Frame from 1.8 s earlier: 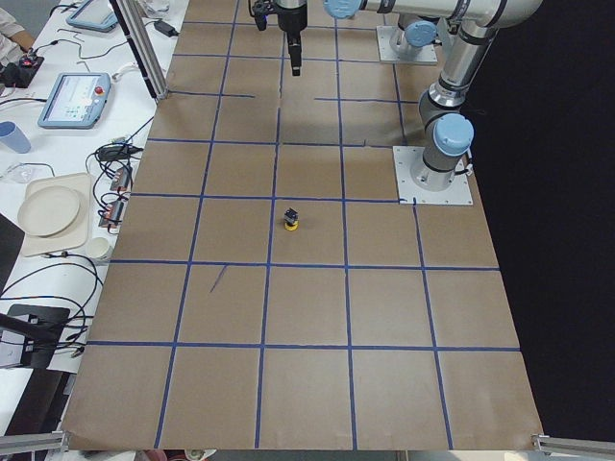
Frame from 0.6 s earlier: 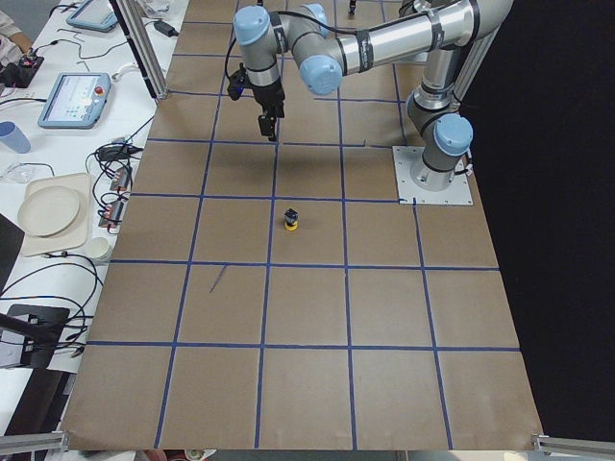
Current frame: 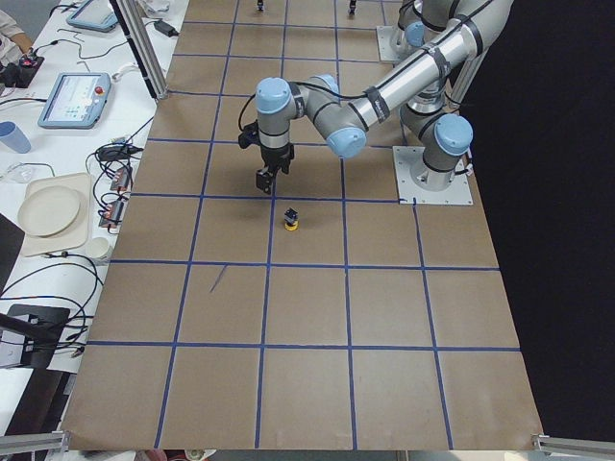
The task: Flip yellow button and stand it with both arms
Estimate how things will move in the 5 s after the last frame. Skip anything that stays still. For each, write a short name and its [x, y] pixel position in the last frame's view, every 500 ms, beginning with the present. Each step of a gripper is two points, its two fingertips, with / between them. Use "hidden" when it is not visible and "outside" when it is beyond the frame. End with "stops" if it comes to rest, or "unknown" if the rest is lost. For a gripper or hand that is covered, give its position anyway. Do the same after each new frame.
robot's left gripper: [269, 192]/[285, 173] [276, 211]/[295, 194] [284, 224]/[304, 207] [285, 225]/[303, 210] [288, 219]/[295, 213] [286, 199]/[293, 193] [292, 131]/[298, 123] [299, 77]/[303, 68] [308, 29]/[311, 19] [306, 5]/outside [305, 1]/outside

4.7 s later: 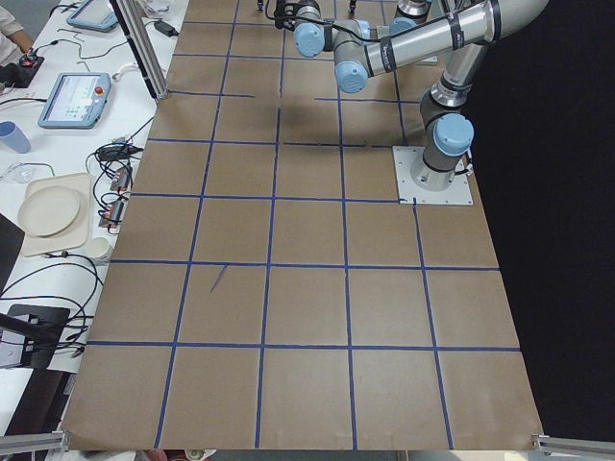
robot's left gripper: [306, 3]/outside [305, 1]/outside [305, 1]/outside [307, 3]/outside [307, 3]/outside [307, 3]/outside [307, 3]/outside [307, 3]/outside [307, 3]/outside [306, 12]/outside [294, 23]/outside

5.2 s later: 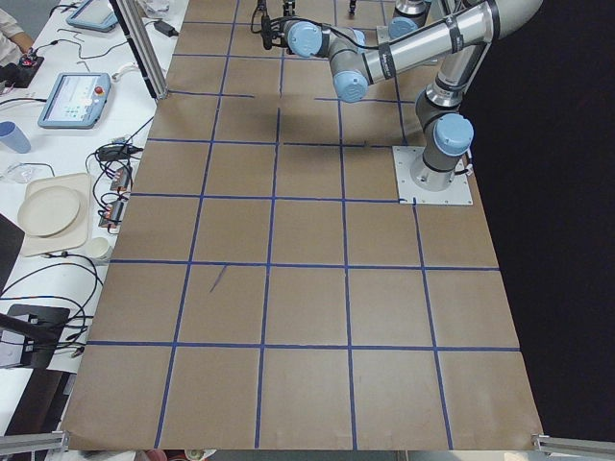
robot's left gripper: [287, 42]/[285, 11] [288, 81]/[284, 55] [292, 82]/[292, 61] [280, 66]/[283, 47] [280, 62]/[282, 44] [278, 62]/[280, 44] [275, 57]/[277, 38] stops
robot's right gripper: outside outside outside outside outside outside outside [296, 2]/outside stops

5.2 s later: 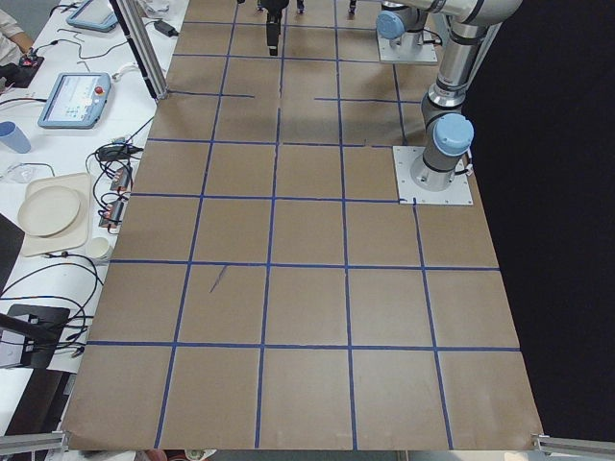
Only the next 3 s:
robot's right gripper: [299, 4]/outside outside outside outside outside outside outside

